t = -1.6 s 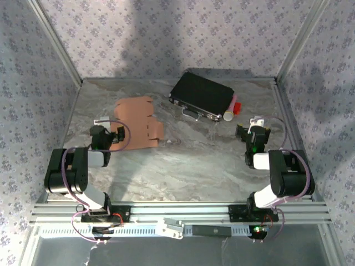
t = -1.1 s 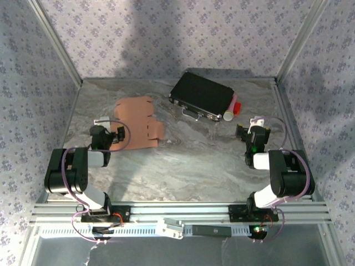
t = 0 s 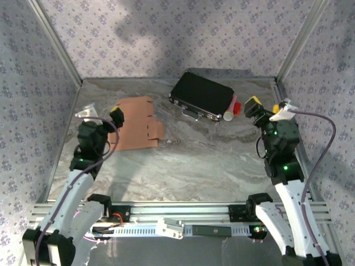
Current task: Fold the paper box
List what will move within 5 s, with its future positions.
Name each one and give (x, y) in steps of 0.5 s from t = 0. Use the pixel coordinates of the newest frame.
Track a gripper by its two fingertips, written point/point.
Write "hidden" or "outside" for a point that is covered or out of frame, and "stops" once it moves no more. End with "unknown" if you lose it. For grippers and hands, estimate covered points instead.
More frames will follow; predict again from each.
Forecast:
brown cardboard box: (135, 124) (135, 124) (137, 126) (142, 132) (146, 138) (146, 137) (145, 137) (143, 136) (142, 134) (147, 134) (153, 134)
robot's left gripper: (97, 115)/(116, 108) (113, 129)/(120, 125) (122, 139)/(126, 138) (138, 153)/(142, 151) (118, 140)/(123, 135) (121, 154)/(127, 148) (123, 155)/(129, 149) (124, 154)/(130, 149) (132, 153)/(140, 149) (146, 147)/(159, 155) (153, 146)/(162, 155)
robot's right gripper: (252, 98)/(272, 106) (184, 153)/(195, 153) (171, 160)/(183, 161) (176, 149)/(187, 154) (176, 144)/(184, 150) (171, 139)/(175, 147) (174, 136)/(176, 143) (173, 134)/(174, 139) (172, 135)/(172, 135) (177, 131)/(177, 132) (185, 133)/(185, 133)

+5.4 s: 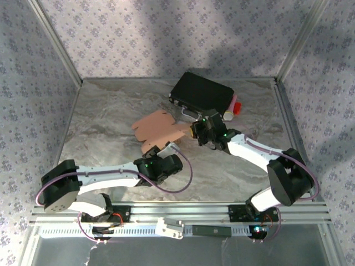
brown cardboard box: (159, 132) (176, 118) (176, 124) (177, 125) (179, 126) (184, 131) (191, 140) (191, 141) (189, 137) stops
robot's left gripper: (157, 147)/(158, 148) (163, 133)/(164, 133) (168, 131)/(168, 131) (168, 132)/(168, 132) (167, 132)/(167, 132) (132, 111)/(150, 117) (123, 120)/(138, 119) (138, 150)/(142, 147) (159, 138)/(162, 135) (166, 133)/(168, 131) (166, 135)/(169, 133)
robot's right gripper: (191, 129)/(191, 130) (203, 111)/(206, 124) (185, 112)/(190, 120) (186, 113)/(188, 117) (186, 117)/(186, 117) (195, 119)/(196, 119) (199, 119)/(199, 120) (199, 117)/(199, 117) (203, 113)/(203, 113) (204, 110)/(204, 111) (203, 108)/(203, 108)

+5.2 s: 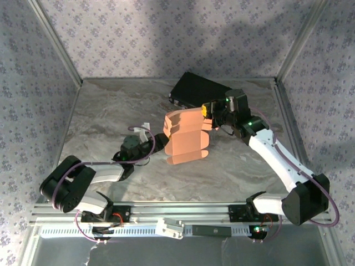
brown cardboard box: (187, 135) (184, 139) (183, 143) (186, 142) (187, 142) (188, 142) (189, 141) (190, 140) (190, 139) (187, 138) (187, 139)
robot's left gripper: (166, 138)/(170, 135) (151, 143)/(158, 140) (134, 156)/(143, 151) (139, 152)/(144, 151) (146, 148)/(150, 148) (156, 148)/(161, 149) (160, 149)/(165, 151) (163, 149)/(167, 151) (166, 149)/(168, 151) (166, 147)/(169, 149) (155, 145)/(160, 148)
robot's right gripper: (203, 108)/(203, 109) (196, 112)/(196, 112) (185, 119)/(186, 120) (184, 121)/(184, 122) (183, 122)/(183, 123) (183, 121)/(183, 122) (183, 121)/(184, 122) (183, 121)/(183, 121) stops

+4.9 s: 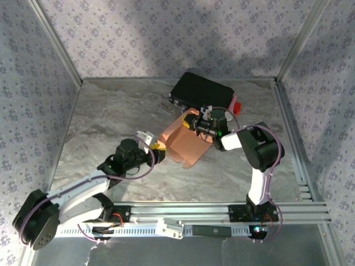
robot's left gripper: (160, 146)/(166, 150) (151, 147)/(154, 148) (160, 146)/(163, 148) (167, 144)/(170, 146) (168, 141)/(173, 144) (168, 139)/(175, 142) (167, 139)/(173, 141) (167, 138)/(171, 139) (168, 136)/(169, 136) (165, 135)/(165, 135) (165, 134)/(165, 134)
robot's right gripper: (182, 118)/(182, 118) (183, 119)/(183, 119) (183, 119)/(183, 119) (182, 118)/(183, 118) (182, 117)/(182, 118) (183, 117)/(183, 117) (184, 118)/(184, 118) (184, 118)/(184, 118) (185, 117)/(185, 117) (184, 118)/(184, 119) (182, 121)/(182, 128)

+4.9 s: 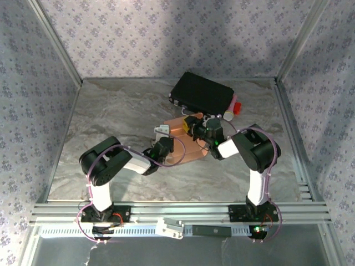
brown cardboard box: (186, 139) (181, 133) (173, 140) (167, 146) (166, 152) (166, 155) (167, 156) stops
robot's left gripper: (165, 134)/(166, 134) (159, 129)/(159, 129) (147, 136)/(147, 136) (143, 141)/(143, 141) (142, 149)/(142, 149) (143, 150)/(143, 150) (145, 151)/(145, 151) (147, 149)/(147, 149) stops
robot's right gripper: (183, 119)/(183, 123) (187, 112)/(190, 124) (195, 115)/(204, 125) (182, 119)/(192, 126) (174, 119)/(184, 125) (169, 123)/(178, 128) (168, 122)/(178, 127) (170, 127)/(180, 132) (170, 131)/(176, 134) (171, 129)/(175, 133) (180, 142)/(187, 146)

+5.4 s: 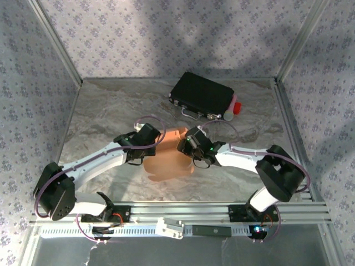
brown cardboard box: (169, 155) (170, 155) (170, 155) (170, 154) (169, 154) (169, 154) (170, 146) (171, 137) (170, 135) (169, 134) (168, 133)
robot's left gripper: (147, 147)/(147, 147) (147, 147)/(147, 147) (147, 147)/(147, 147) (147, 147)/(147, 147) (147, 146)/(147, 146) (147, 146)/(147, 146) (148, 142)/(148, 142) (155, 121)/(155, 121) stops
robot's right gripper: (180, 146)/(188, 150) (178, 143)/(184, 146) (179, 144)/(186, 147) (181, 144)/(187, 147) (179, 141)/(185, 144) (182, 143)/(191, 148) (183, 139)/(193, 143) (203, 117)/(208, 116) (201, 124)/(204, 121) (191, 125)/(194, 121) (186, 124)/(191, 120)

